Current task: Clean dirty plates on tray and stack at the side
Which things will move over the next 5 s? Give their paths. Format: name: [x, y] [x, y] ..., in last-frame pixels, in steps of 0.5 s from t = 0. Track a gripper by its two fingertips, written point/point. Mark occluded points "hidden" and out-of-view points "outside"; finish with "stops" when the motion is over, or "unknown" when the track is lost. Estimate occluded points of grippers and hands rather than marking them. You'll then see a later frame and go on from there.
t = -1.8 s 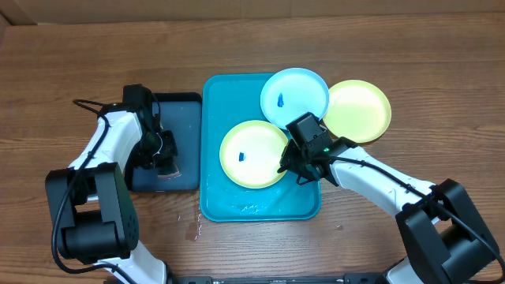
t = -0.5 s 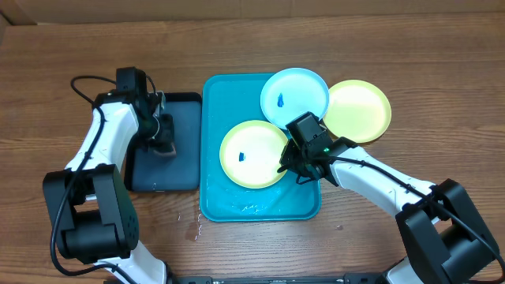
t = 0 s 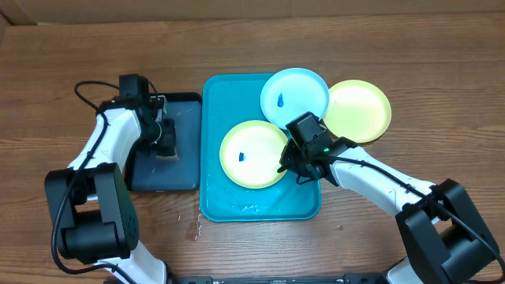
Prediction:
green sponge: [166, 145] [166, 148] [166, 149] [166, 148] [166, 147] [170, 136] [173, 126] [186, 125] [184, 131] [174, 135] [176, 132]
robot's left gripper: [163, 144]/[169, 143] [168, 147]/[168, 147] [163, 147]/[169, 146] [166, 144]/[166, 144] [166, 144]/[166, 144] [158, 126]/[158, 126] [162, 123]/[162, 123] [190, 124]/[190, 124] [174, 124]/[174, 124] [178, 133]/[178, 133] [174, 131]/[174, 131]

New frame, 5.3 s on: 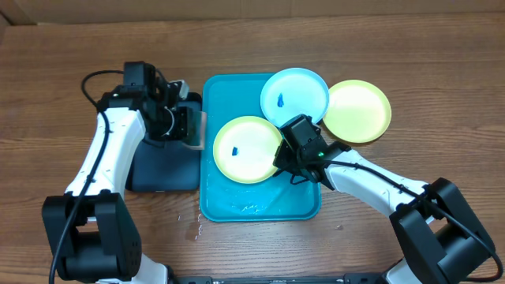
green sponge: [196, 130] [229, 138] [236, 139] [234, 139] [230, 138] [231, 137] [234, 135] [237, 134] [240, 139] [243, 147] [242, 144]
robot's left gripper: [194, 129]/[194, 129] [233, 138]/[233, 138] [233, 135]/[233, 135] [232, 137]/[232, 137] [227, 135]/[227, 135] [230, 143]/[230, 143] [243, 154]/[243, 154] [238, 131]/[238, 131] [228, 143]/[228, 143] [240, 151]/[240, 151] [240, 135]/[241, 135]

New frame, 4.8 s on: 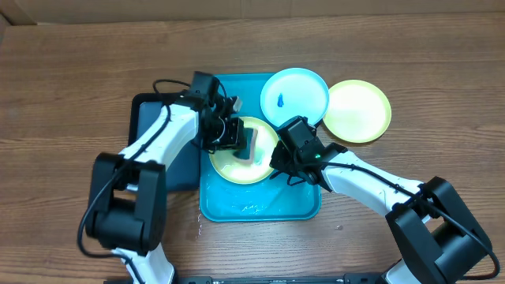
green sponge: [247, 145] [232, 142] [229, 146] [230, 148] [230, 148] [230, 148] [231, 149] [251, 151] [233, 145] [235, 145] [247, 145]
robot's left gripper: [244, 143]/[244, 143] [229, 137]/[229, 137] [229, 142]/[230, 142] [227, 145]/[235, 146] [228, 145]/[233, 146] [227, 148]/[233, 149] [230, 150]/[230, 150] [249, 154]/[249, 154] [233, 139]/[234, 139] [226, 149]/[226, 149] [251, 147]/[251, 147]

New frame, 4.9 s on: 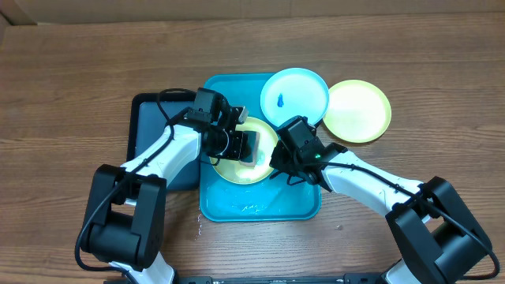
yellow plate: [244, 150] [244, 150] [244, 150] [244, 150] [243, 151] [243, 151] [243, 151] [243, 151] [242, 150] [240, 146] [222, 127]
green sponge: [249, 148] [238, 132] [228, 147] [245, 149] [246, 142] [202, 137] [162, 145] [165, 153] stops
robot's left gripper: [248, 150]/[248, 150] [236, 134]/[236, 134] [224, 150]/[224, 150] [248, 152]/[248, 152] [244, 147]/[244, 147] [192, 120]/[192, 120] [160, 145]/[161, 145] [149, 155]/[177, 149] [111, 109]/[151, 91] stops
robot's right gripper: [279, 160]/[279, 160] [279, 160]/[279, 160] [279, 160]/[279, 160] [279, 160]/[279, 160] [279, 160]/[279, 160] [274, 158]/[282, 161] [275, 159]/[284, 162] [272, 158]/[285, 162] [276, 160]/[279, 161] [279, 161]/[279, 161] [265, 130]/[265, 130]

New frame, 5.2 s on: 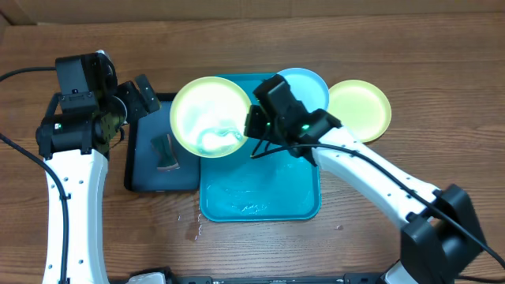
yellow plate: [211, 117] [175, 125] [170, 121] [160, 103] [150, 84] [147, 80] [144, 75] [145, 76] [162, 97] [196, 103] [294, 84]
robot's right gripper: [251, 123]/[251, 123] [217, 125]/[217, 125] [211, 118]/[212, 118] [199, 85]/[199, 85] [190, 70]/[190, 70] [185, 61]/[185, 61] [182, 58]/[182, 58] [186, 59]/[187, 59] [206, 93]/[207, 93] [232, 88]/[232, 88] [335, 85]/[335, 85]

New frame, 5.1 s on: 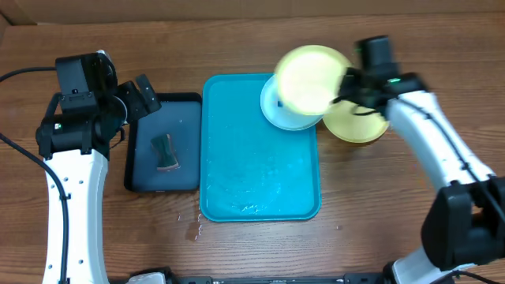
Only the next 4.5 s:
yellow plate: [313, 80] [382, 94] [376, 114] [368, 117] [366, 116] [364, 115] [362, 113] [360, 112] stops
robot's right gripper: [357, 91]/[357, 91] [415, 114]/[415, 114] [407, 131]/[407, 132] [397, 131]/[401, 134] [393, 128]/[405, 138] [377, 124]/[394, 135] [374, 121]/[393, 133] [372, 119]/[392, 132] [368, 111]/[389, 125] [372, 111]/[394, 126]

